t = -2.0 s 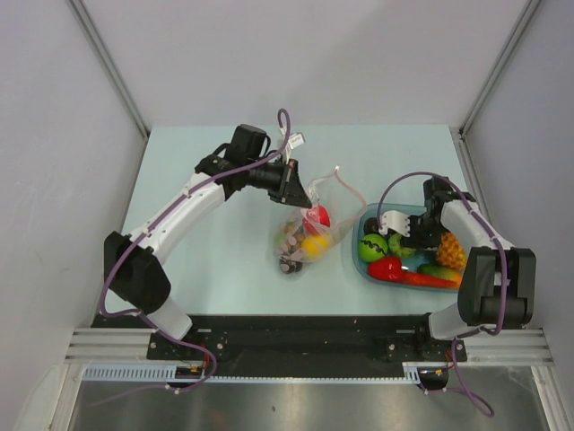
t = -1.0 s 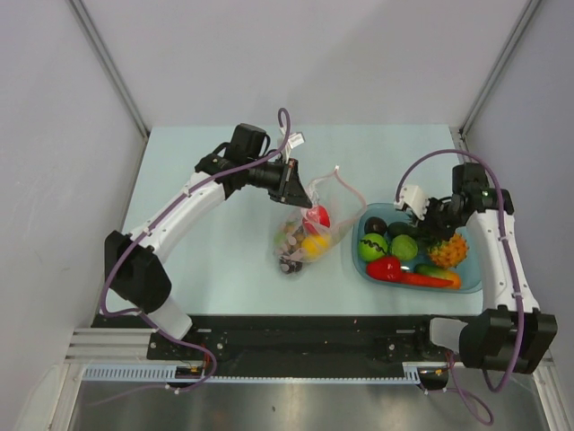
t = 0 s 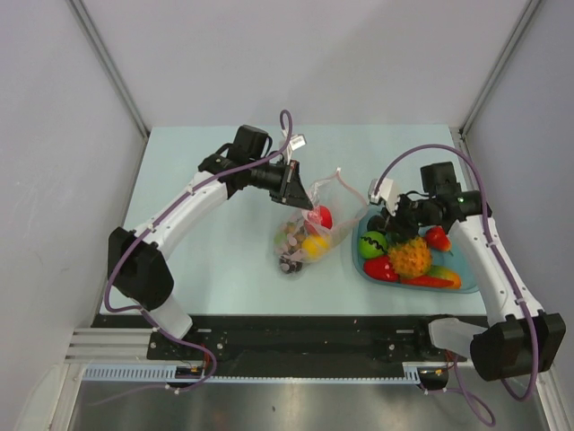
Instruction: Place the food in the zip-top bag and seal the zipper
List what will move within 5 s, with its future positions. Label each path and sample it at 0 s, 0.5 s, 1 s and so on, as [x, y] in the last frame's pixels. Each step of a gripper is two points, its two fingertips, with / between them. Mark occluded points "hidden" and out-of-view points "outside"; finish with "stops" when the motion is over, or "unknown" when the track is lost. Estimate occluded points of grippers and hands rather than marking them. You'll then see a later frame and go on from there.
clear zip-top bag of toy food: [316, 224] [316, 224] [316, 224] [316, 224] [316, 224] [316, 224] [315, 225] [312, 225] [309, 225] [304, 225] [300, 225]
toy pineapple: [408, 251] [410, 256] [410, 257] [412, 258] [416, 252] [407, 213] [361, 171] [330, 204] [323, 203] [320, 206] [316, 207]
yellow toy fruit: [315, 245] [315, 245] [315, 245] [315, 245] [315, 245] [315, 245] [315, 245] [313, 246] [310, 245] [304, 245] [300, 241]
light green toy fruit: [283, 240] [283, 240] [283, 240] [283, 240] [283, 240] [283, 240] [283, 240] [283, 239] [282, 237] [277, 234] [271, 230]
robot's left gripper: [312, 207]/[312, 207] [313, 205]/[313, 205] [314, 206]/[314, 206] [313, 206]/[313, 206] [312, 208]/[312, 208] [312, 208]/[312, 208] [312, 205]/[312, 205] [311, 198]/[311, 198] [310, 193]/[310, 193] [311, 191]/[311, 191] [304, 188]/[304, 188]
robot's right gripper: [385, 228]/[385, 228] [388, 248]/[402, 220] [395, 236]/[416, 221] [381, 247]/[400, 232] [389, 243]/[390, 243] [403, 179]/[403, 179] [349, 136]/[349, 136] [329, 176]/[329, 176] [319, 176]/[319, 176] [313, 183]/[316, 182] [339, 187]/[362, 174]

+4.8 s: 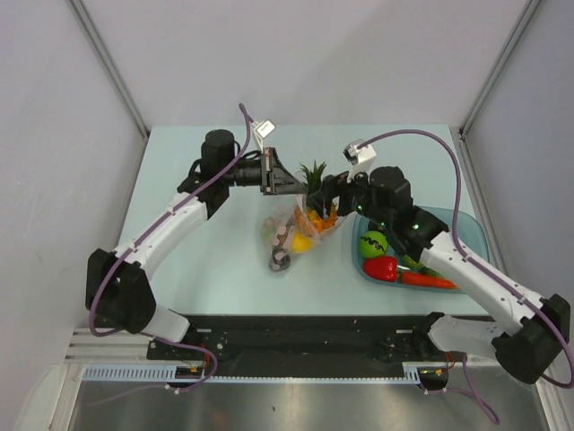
clear zip-top bag of toy food: [300, 225] [300, 225] [300, 225] [303, 194] [296, 209] [293, 211] [289, 211] [290, 218] [287, 233] [281, 241] [280, 250]
toy pineapple: [317, 207] [316, 206] [313, 210] [304, 201] [294, 216] [291, 217] [288, 219] [290, 226] [289, 236] [287, 244] [290, 244]
round red toy fruit: hidden hidden hidden [308, 189] [303, 208] [300, 208] hidden hidden [269, 240] [261, 247] [260, 261]
yellow toy fruit: [300, 241] [300, 241] [299, 245] [321, 224] [303, 244] hidden hidden hidden hidden hidden hidden
dark purple toy fruit: [280, 260] [280, 260] [278, 260] [314, 237] [294, 257] [290, 261] [287, 260] [285, 265] [288, 277] stops
light green toy fruit: [271, 230] [271, 230] [272, 232] hidden hidden hidden hidden hidden [259, 255] [251, 265] [250, 288]
robot's left gripper: [307, 189]/[307, 189] [304, 189]/[304, 189] [302, 191]/[302, 191] [283, 180]/[283, 180] [277, 202]/[277, 202] [276, 202]/[276, 202] [275, 195]/[275, 195] [289, 219]/[289, 219] [230, 181]/[245, 202] [219, 197]/[232, 219] [247, 216]/[250, 234]
robot's right gripper: [308, 197]/[331, 186] [339, 197]/[356, 188] [335, 206]/[335, 206] [312, 182]/[312, 182] [310, 200]/[310, 200] [307, 197]/[307, 197] [305, 189]/[305, 189] [301, 185]/[301, 185] [291, 200]/[291, 200] [279, 206]/[279, 206] [279, 203]/[279, 203]

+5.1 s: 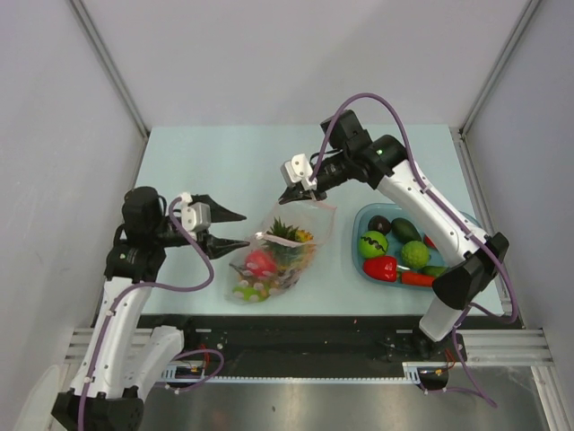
clear zip-top bag of toy food: [280, 251] [282, 249] [279, 250] [277, 251] [275, 252] [271, 253] [265, 254] [264, 255] [265, 253] [266, 252] [270, 250]
toy pineapple: [291, 243] [291, 243] [290, 243] [288, 242] [287, 241] [284, 241] [279, 241] [278, 242] [279, 242] [279, 243] [279, 250]
round red toy fruit: [260, 263] [259, 260] [259, 260] [258, 260] [258, 260] [254, 260] [248, 260] [247, 261] [247, 260] [247, 258] [246, 252]
dark purple toy fruit: [287, 277] [287, 276] [285, 277] [284, 278] [282, 280] [276, 282] [267, 285] [264, 285] [264, 285] [262, 284] [256, 283]
light green toy fruit: [250, 292] [251, 286] [250, 288] [250, 290] [249, 292] [244, 294] [236, 297] [234, 298] [233, 297] [231, 291] [225, 277]
robot's left gripper: [247, 219]/[250, 241] [250, 225]/[253, 243] [257, 232]/[257, 232] [257, 223]/[257, 223] [256, 221]/[256, 221] [255, 221]/[255, 221] [253, 220]/[253, 220] [253, 219]/[253, 219] [253, 219]/[253, 219] [252, 217]/[252, 217] [248, 208]/[250, 214]
robot's right gripper: [280, 202]/[280, 202] [279, 203]/[279, 203] [279, 206]/[279, 206] [285, 212]/[277, 173] [260, 221]/[254, 200] [251, 216]/[251, 214] [257, 214]/[257, 214] [256, 217]/[254, 209] [254, 216]/[253, 211] [258, 211]/[258, 211] [274, 208]/[274, 208]

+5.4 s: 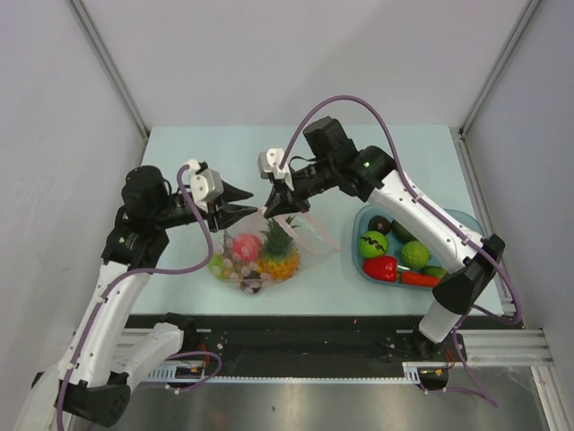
clear zip-top bag of toy food: [272, 249] [271, 248] [271, 248] [274, 247] [275, 247] [275, 248] [271, 249] [275, 243] [284, 240] [289, 240] [288, 241]
toy pineapple: [279, 254] [279, 252] [280, 251] [283, 251] [285, 251] [285, 249] [282, 246] [288, 241] [292, 244] [299, 234] [295, 238]
round red toy fruit: [246, 248] [244, 248] [245, 247] [249, 245] [251, 247] [251, 249] [248, 251] [255, 245] [261, 240] [268, 246] [266, 246]
dark purple toy fruit: [251, 283] [252, 283] [253, 282] [254, 282] [258, 282] [263, 282] [265, 283] [270, 279] [273, 276] [300, 267] [298, 270]
light green toy fruit: [221, 267] [219, 270] [219, 269] [223, 265] [226, 269] [227, 274] [226, 279] [233, 272] [239, 261] [260, 275] [257, 272]
robot's left gripper: [254, 196]/[258, 207] [257, 208]/[259, 213] [258, 209]/[258, 209] [248, 198]/[248, 198] [255, 197]/[261, 217] [266, 210]/[267, 216] [260, 213]/[260, 213] [252, 204]/[252, 204] [246, 190]/[253, 205] [260, 192]/[264, 217] [266, 210]/[267, 215]
robot's right gripper: [264, 213]/[264, 213] [262, 214]/[262, 214] [261, 213]/[261, 213] [278, 207]/[278, 207] [267, 212]/[267, 212] [263, 212]/[263, 212] [265, 209]/[265, 209] [286, 207]/[286, 207] [316, 210]/[316, 210] [282, 205]/[282, 205] [273, 210]/[273, 210]

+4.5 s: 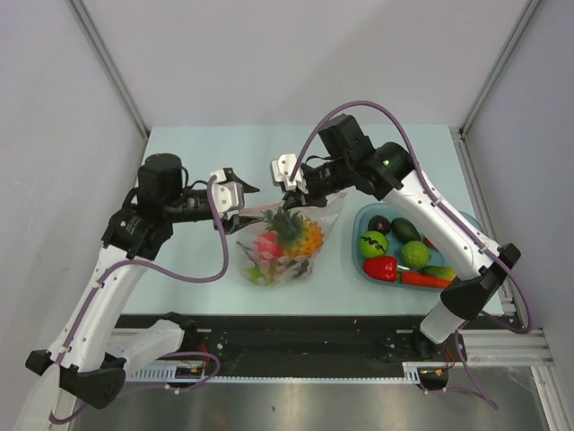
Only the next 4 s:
clear zip-top bag of toy food: [289, 240] [288, 241] [285, 240] [277, 231] [279, 229] [285, 232] [289, 228] [290, 219] [291, 218]
toy pineapple: [299, 234] [295, 238] [289, 238] [281, 227] [284, 226] [292, 219] [297, 209] [299, 203] [300, 203]
round red toy fruit: [268, 246] [266, 246] [263, 243] [254, 232] [257, 232] [269, 239] [278, 237] [279, 225] [279, 223]
dark purple toy fruit: [300, 267] [298, 270] [295, 271] [288, 259] [294, 257] [307, 265] [315, 266] [309, 256] [308, 253]
light green toy fruit: [260, 275] [257, 272] [254, 267] [246, 253] [252, 254] [267, 271] [277, 275] [271, 257] [270, 253]
robot's left gripper: [260, 192]/[264, 217] [266, 210]/[267, 215] [258, 209]/[258, 209] [248, 200]/[248, 200] [249, 205]/[249, 205] [254, 208]/[254, 208] [267, 179]/[267, 179] [261, 164]/[273, 170] [203, 124]/[228, 131]
robot's right gripper: [282, 205]/[282, 205] [273, 210]/[273, 210] [283, 206]/[283, 206] [320, 197]/[320, 197] [329, 198]/[329, 198] [334, 198]/[334, 198] [325, 175]/[325, 175] [323, 173]/[328, 159] [340, 134]/[360, 119]

